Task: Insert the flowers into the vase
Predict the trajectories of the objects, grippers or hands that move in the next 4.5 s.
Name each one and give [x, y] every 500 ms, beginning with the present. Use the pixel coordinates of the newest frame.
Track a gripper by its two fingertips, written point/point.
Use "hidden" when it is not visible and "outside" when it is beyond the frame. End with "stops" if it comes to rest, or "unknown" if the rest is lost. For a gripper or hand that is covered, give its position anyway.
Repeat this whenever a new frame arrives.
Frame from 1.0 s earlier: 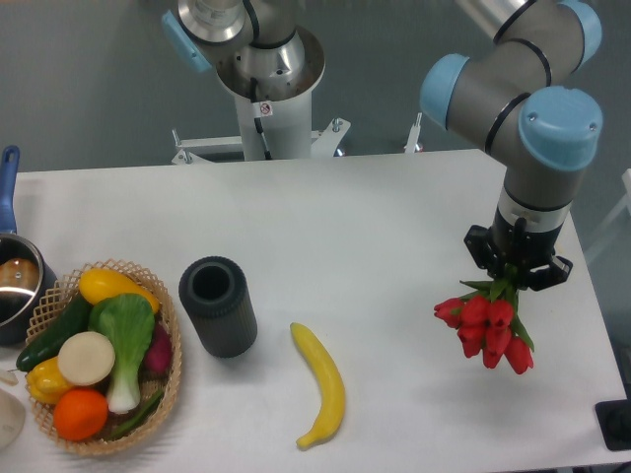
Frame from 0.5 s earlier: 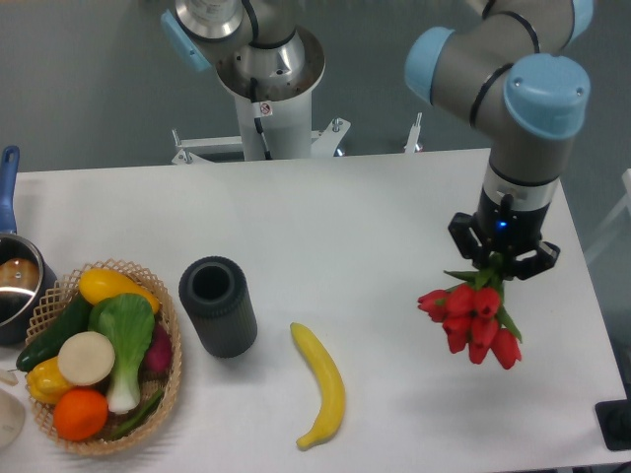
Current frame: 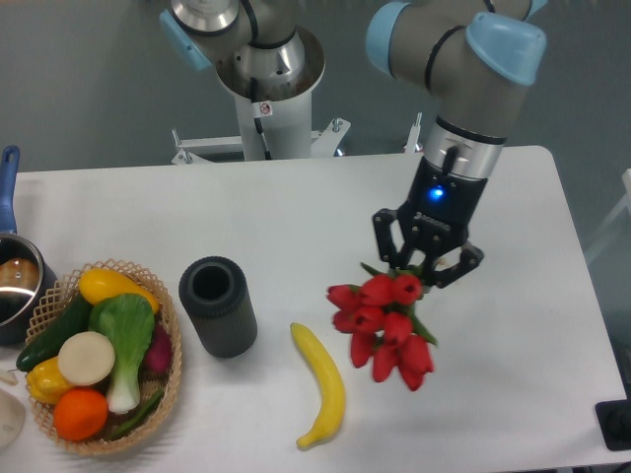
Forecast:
bouquet of red tulips: [388, 318] [277, 312] [188, 259] [175, 229] [179, 232] [183, 263] [194, 272] [205, 271] stops
gripper: [406, 297]/[406, 297] [298, 306]/[298, 306] [198, 271]/[198, 271] [179, 250]/[177, 247] [183, 246]/[180, 243] [187, 274]/[179, 263] [208, 304]/[183, 265] [259, 306]/[221, 256] [380, 273]/[327, 234] [508, 263]/[446, 243]

